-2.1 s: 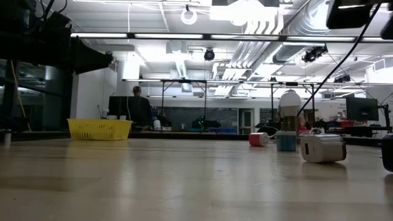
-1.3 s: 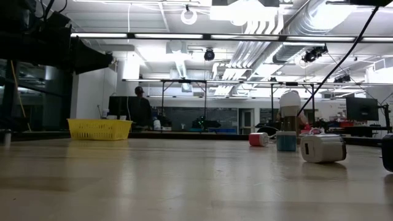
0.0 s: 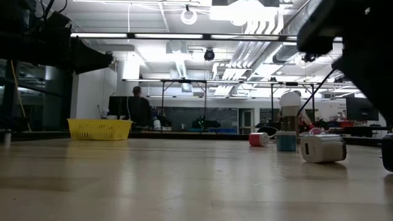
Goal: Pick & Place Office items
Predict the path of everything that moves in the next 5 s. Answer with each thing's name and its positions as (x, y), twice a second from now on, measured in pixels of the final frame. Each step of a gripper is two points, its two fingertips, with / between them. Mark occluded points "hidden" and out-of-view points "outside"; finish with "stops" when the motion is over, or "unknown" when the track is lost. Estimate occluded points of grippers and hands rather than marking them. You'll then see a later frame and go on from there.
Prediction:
robot's right gripper: outside outside/(387, 172) outside outside outside outside/(381, 89) outside outside outside outside outside

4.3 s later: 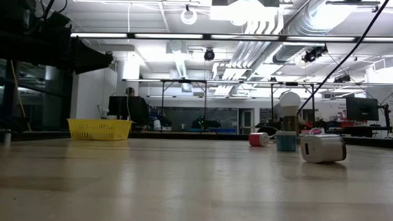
robot's right gripper: outside outside outside outside outside outside outside outside outside outside (333, 65)/(312, 73)

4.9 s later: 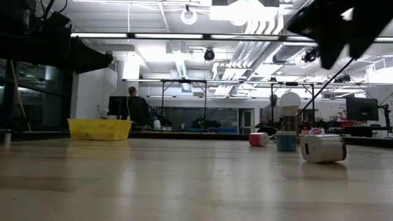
white USB charger: (323, 149) (323, 149) (323, 149) (323, 149) (323, 149) (323, 149) (323, 149) (324, 149) (323, 146) (320, 129) (345, 82)
robot's right gripper: (351, 60)/(327, 70) (320, 82)/(293, 94) (309, 89)/(282, 100) (326, 115)/(294, 122) (323, 121)/(293, 123) (339, 157)/(305, 153) (338, 159)/(306, 156) (333, 158)/(312, 156) (332, 158)/(313, 157) (326, 141)/(309, 141) (333, 78)/(316, 84)

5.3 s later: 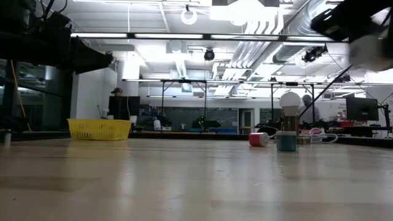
robot's right gripper: (391, 59)/(363, 67) outside outside outside outside outside outside outside outside (372, 59)/(345, 70) (308, 77)/(295, 83)

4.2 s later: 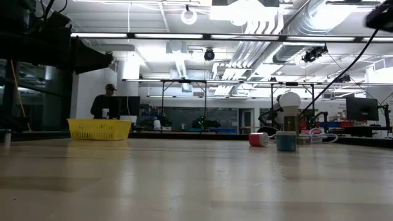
teal charger: (286, 141) (286, 141) (286, 141) (286, 141) (286, 141) (286, 141) (286, 141) (286, 141) (287, 141) (286, 137) (284, 126)
robot's right gripper: outside (333, 70)/(315, 77) (288, 82)/(279, 86) (275, 107)/(268, 108) (279, 115)/(273, 115) (280, 121)/(274, 120) (284, 133)/(277, 132) (287, 141)/(280, 139) (286, 141)/(280, 139) (285, 141)/(281, 139) (281, 126)/(277, 126)

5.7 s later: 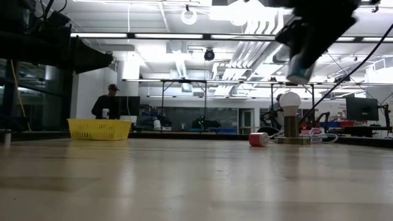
robot's right gripper: (303, 68)/(293, 72) outside outside outside outside outside outside outside outside (379, 70)/(359, 80) (276, 87)/(279, 92)

